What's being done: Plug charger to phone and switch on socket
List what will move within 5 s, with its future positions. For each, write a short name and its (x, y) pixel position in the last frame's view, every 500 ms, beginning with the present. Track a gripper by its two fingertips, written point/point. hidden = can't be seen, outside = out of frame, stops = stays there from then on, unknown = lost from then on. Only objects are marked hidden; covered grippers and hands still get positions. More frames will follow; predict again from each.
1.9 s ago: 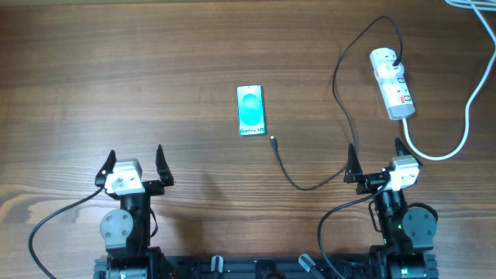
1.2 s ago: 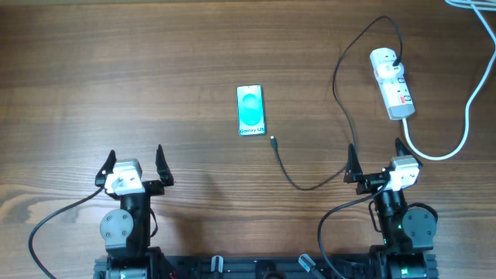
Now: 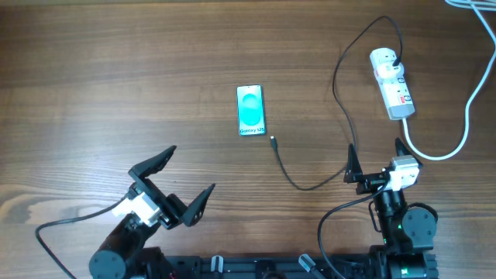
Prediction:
robot's left gripper: (175, 146)/(211, 182) (169, 112)/(201, 134) (172, 113)/(201, 122) (191, 138)/(230, 139) (213, 150)/(250, 145) (222, 127)/(258, 121) (218, 114)/(255, 107) (219, 125)/(254, 118) (223, 107)/(261, 101) (224, 113)/(262, 108) (225, 112)/(262, 107)

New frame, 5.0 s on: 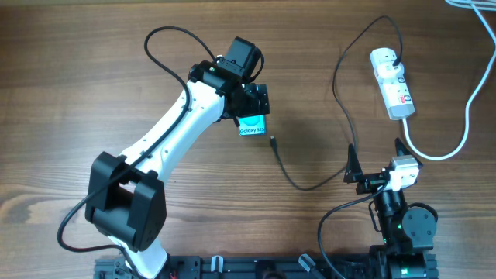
phone with turquoise screen: (251, 110) (251, 110) (251, 110) (251, 110) (251, 110) (251, 110) (233, 102) stops
robot's left gripper: (225, 112)/(262, 107) (230, 105)/(266, 97) (232, 108)/(267, 100) (231, 117)/(264, 109) (232, 116)/(265, 113) (232, 118)/(265, 117) (212, 111)/(246, 111) (222, 97)/(254, 103) (224, 104)/(251, 110) (222, 102)/(254, 108) (223, 114)/(247, 119)

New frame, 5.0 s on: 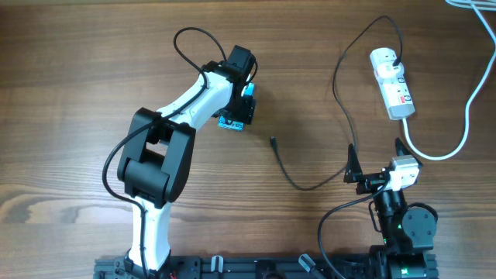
phone with turquoise screen: (236, 105) (233, 118) (233, 118) (233, 118) (234, 117) (235, 113) (236, 110) (235, 102) (228, 90) (220, 79) (217, 73)
robot's left gripper: (223, 114)/(247, 119) (215, 133)/(246, 140) (219, 117)/(251, 124) (220, 116)/(249, 125) (223, 117)/(245, 124) (223, 117)/(245, 124) (221, 117)/(244, 120) (234, 113)/(256, 107) (231, 99)/(242, 82) (217, 87)/(220, 62) (216, 84)/(218, 59)
robot's right gripper: (352, 145)/(395, 139) (351, 145)/(394, 139) (352, 145)/(395, 139) (352, 145)/(395, 139) (352, 145)/(395, 139) (352, 145)/(395, 139) (352, 145)/(395, 139) (352, 145)/(395, 139) (352, 145)/(394, 139) (339, 151)/(378, 138) (353, 175)/(357, 146)

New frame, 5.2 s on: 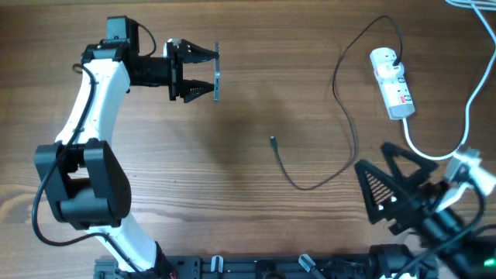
robot's left gripper: (217, 84)/(218, 58) (217, 83)/(218, 57) (217, 83)/(218, 56) (217, 84)/(218, 56) (218, 83)/(217, 55) (218, 83)/(217, 55) (218, 83)/(217, 55) (217, 84)/(216, 52) (216, 80)/(213, 48) (216, 76)/(212, 49) (216, 75)/(213, 52)
robot's right gripper: (358, 161)/(381, 142) (329, 137)/(351, 123) (217, 105)/(264, 97) (193, 90)/(237, 88) (206, 74)/(236, 76) (207, 76)/(225, 76) (213, 76)/(218, 75) (216, 74)/(217, 74) (227, 72)/(227, 73) (220, 71)/(220, 72) (218, 75)/(219, 76)

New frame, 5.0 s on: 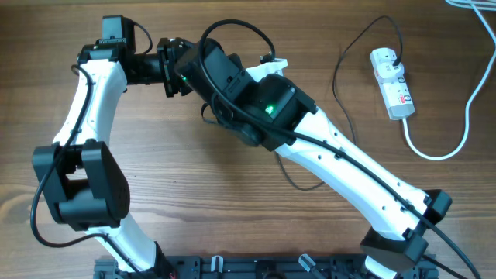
phone with turquoise screen: hidden hidden hidden (208, 80) (180, 108) (177, 109) (177, 109) (177, 109) (196, 96) (226, 75) (235, 69)
black charging cable: (339, 104) (339, 104) (339, 104) (339, 104) (339, 104) (339, 104) (339, 104) (339, 104) (333, 101) (322, 96) (318, 95)
robot's left gripper: (216, 75)/(213, 52) (215, 71)/(213, 55) (214, 64)/(214, 63) (210, 74)/(210, 73) (175, 105)/(176, 104) (173, 105)/(173, 104) (173, 105)/(173, 104) (173, 105)/(173, 104) (211, 73)/(211, 73) (235, 64)/(235, 64) (238, 62)/(238, 61)
robot's right gripper: (218, 75)/(219, 76) (213, 73)/(214, 75) (207, 67)/(211, 82) (262, 52)/(312, 70) (276, 134)/(297, 131) (274, 150)/(285, 148) (270, 152)/(278, 150) (275, 151)/(277, 151) (246, 130)/(246, 130) (243, 127)/(243, 127) (239, 127)/(239, 127)

